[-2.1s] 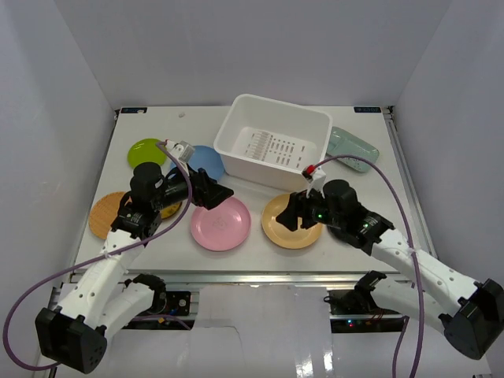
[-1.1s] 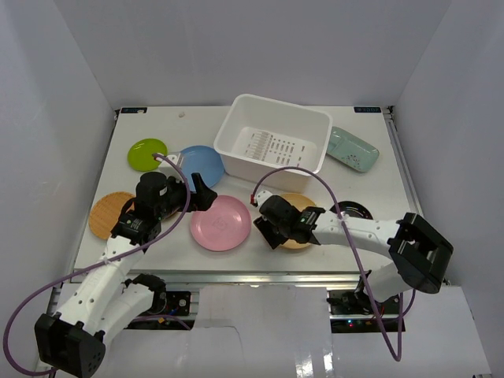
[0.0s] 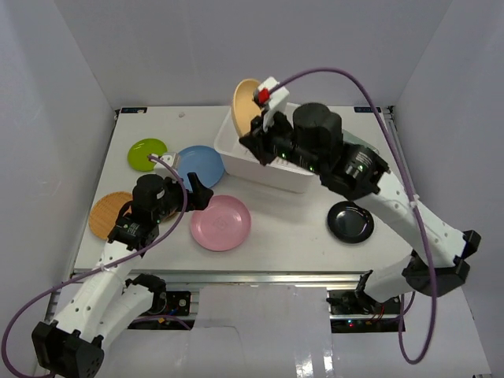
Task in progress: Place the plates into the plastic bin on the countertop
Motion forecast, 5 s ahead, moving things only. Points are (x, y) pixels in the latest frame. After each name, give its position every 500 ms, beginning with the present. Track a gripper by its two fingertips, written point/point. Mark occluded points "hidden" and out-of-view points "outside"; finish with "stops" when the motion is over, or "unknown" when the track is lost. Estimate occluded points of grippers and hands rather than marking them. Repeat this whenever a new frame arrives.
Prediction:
pale orange plate: (247, 108) (271, 148) (270, 151) (271, 151) (271, 151) (271, 151) (271, 151) (271, 151) (271, 151) hidden hidden
pink plate: (220, 223) (220, 223) (220, 223) (220, 223) (221, 223) (228, 224) (249, 164) (269, 135) (274, 149) stops
robot's left gripper: (190, 191)/(212, 191) (192, 191)/(214, 192) (192, 191)/(214, 192) (190, 191)/(213, 192) (188, 191)/(211, 191) (188, 191)/(211, 191) (190, 181)/(212, 181) (188, 189)/(211, 188) (230, 222)/(247, 221) (291, 242)/(310, 248) (318, 231)/(337, 235)
robot's right gripper: (240, 139)/(240, 139) (249, 141)/(249, 141) (247, 150)/(268, 139) (248, 214)/(265, 208) (245, 217)/(255, 216) (256, 215)/(256, 215) (274, 148)/(274, 148) (304, 116)/(304, 116) (291, 127)/(309, 128) (327, 117)/(343, 116) (322, 152)/(335, 150)

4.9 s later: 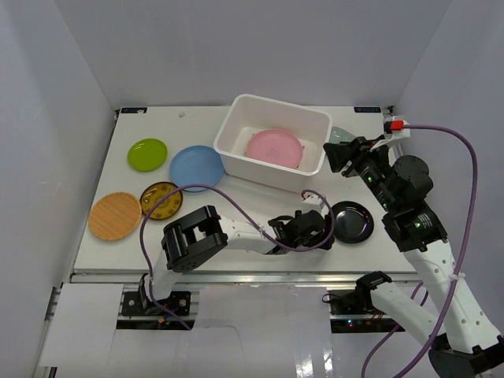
black plate: (350, 222) (356, 225) (345, 233) (332, 215) (297, 156) (271, 147) (275, 153) stops
pale teal rectangular plate: (350, 149) (350, 149) (350, 149) (350, 149) (350, 149) (350, 149) (350, 149) (350, 149) (350, 147) (365, 140) (304, 104)
robot's left gripper: (314, 235)/(333, 239) (330, 227)/(338, 227) (327, 227)/(327, 227) (309, 218)/(309, 218) (258, 120)/(258, 120) (251, 144)/(258, 142) (246, 121)/(270, 118) (220, 158)/(242, 167) (202, 191)/(226, 199) (191, 187)/(217, 192) (183, 184)/(209, 187)
robot's right gripper: (325, 143)/(339, 142) (320, 159)/(333, 156) (320, 161)/(332, 158) (343, 154)/(357, 153) (343, 152)/(357, 152) (335, 162)/(349, 164) (355, 158)/(370, 166) (368, 167)/(378, 179) (364, 161)/(367, 165) (382, 158)/(382, 158) (337, 108)/(337, 108)

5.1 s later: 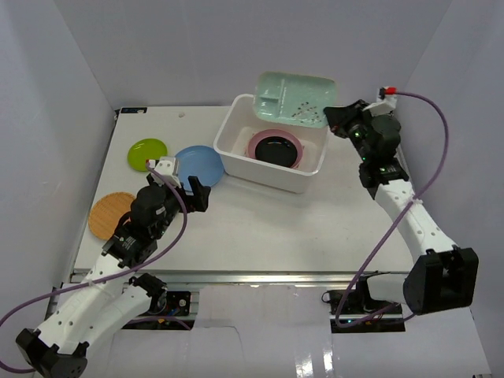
pink plate: (274, 150) (277, 150) (287, 150) (291, 150) stops
black plate: (276, 153) (278, 153) (284, 152) stops
pale teal rectangular plate: (295, 99) (271, 136) (261, 151) stops
yellow patterned plate with dark rim: hidden hidden hidden hidden (161, 201) (159, 200) (162, 202) (190, 217) (244, 156) (283, 107) (260, 153)
robot's left gripper: (182, 184)/(209, 187) (179, 183)/(205, 185) (178, 183)/(204, 184) (167, 177)/(194, 175) (156, 177)/(184, 172) (155, 176)/(182, 171) (157, 176)/(183, 171) (156, 176)/(183, 170) (166, 172)/(190, 163) (171, 193)/(188, 176) (177, 199)/(190, 182)
robot's right gripper: (328, 108)/(328, 108) (293, 138)/(293, 138) (281, 137)/(300, 144) (229, 154)/(242, 154) (183, 199)/(196, 200) (176, 198)/(180, 199) (176, 198)/(179, 199) (206, 215)/(206, 215) (260, 171)/(260, 171) (306, 112)/(306, 112) (290, 130)/(307, 135)

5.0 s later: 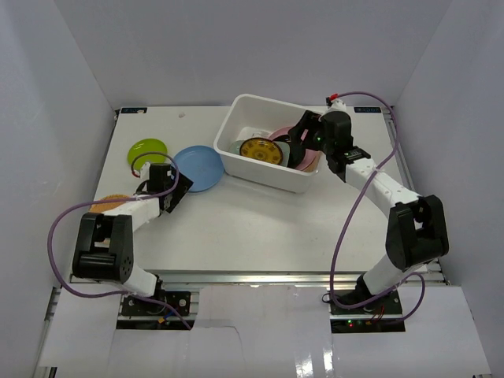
yellow patterned plate with dark rim: (261, 153) (252, 151) stops
blue plate: (197, 169) (199, 165) (181, 158) (193, 154) (215, 145) (258, 143) (265, 144) stops
lime green plate: (147, 154) (147, 154) (147, 154) (147, 154) (147, 154) (147, 154) (147, 154) (154, 151) (160, 122) (252, 115) (274, 137)
robot's left gripper: (177, 201)/(190, 184) (182, 182)/(182, 182) (164, 180)/(164, 180) (165, 168)/(165, 168) (166, 165)/(185, 155) (144, 176)/(158, 159) (137, 180)/(147, 164) (142, 164)/(142, 164) (142, 142)/(142, 142) (240, 105)/(240, 105) (252, 134)/(265, 131)
robot's right gripper: (290, 131)/(306, 135) (287, 138)/(303, 139) (243, 163)/(263, 155) (212, 155)/(230, 145) (239, 136)/(242, 135) (290, 127)/(293, 127) (282, 135)/(303, 137) (273, 154)/(292, 152) (269, 157)/(289, 153) (298, 146)/(321, 143) (305, 148)/(328, 145)

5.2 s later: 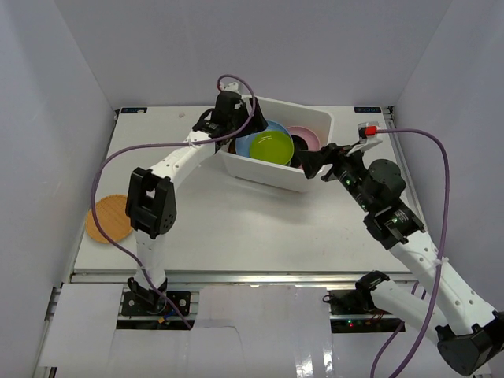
woven wicker plate: (112, 218) (112, 218) (112, 218) (112, 218) hidden (112, 218) (113, 215) (116, 206) (127, 200) (147, 177) (187, 141)
robot's left gripper: (245, 129)/(266, 124) (189, 93)/(216, 92) (179, 133)/(203, 140) (162, 154)/(190, 152) (138, 156)/(161, 142) (114, 225)/(119, 202) (131, 249)/(132, 225) (127, 238)/(127, 221) (126, 221)/(126, 221) (142, 203)/(142, 203) (167, 159)/(167, 159)
robot's right gripper: (298, 151)/(320, 148) (213, 194)/(232, 186) (147, 206)/(162, 202) (138, 209)/(152, 211) (164, 213)/(177, 212) (200, 224)/(212, 218) (211, 219)/(222, 209) (217, 224)/(228, 214) (224, 221)/(235, 211) (234, 206)/(248, 196) (224, 171)/(237, 163)

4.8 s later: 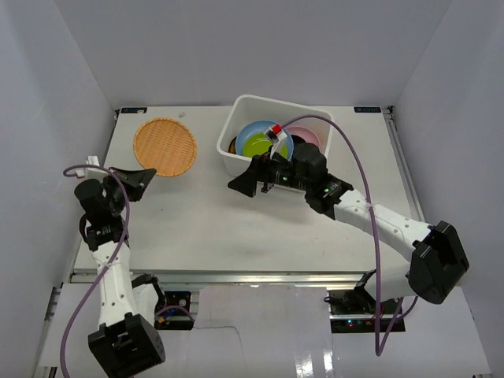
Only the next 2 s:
woven wicker plate: (165, 147) (215, 136) (258, 130) (272, 142) (276, 147)
robot's left gripper: (154, 170)/(154, 170) (197, 163)/(197, 163) (201, 163)/(211, 161) (210, 167)/(226, 174) (215, 164)/(230, 172)
robot's right gripper: (228, 184)/(241, 175) (230, 157)/(244, 151) (268, 135)/(270, 134) (277, 141)/(294, 146) (306, 114)/(329, 116)

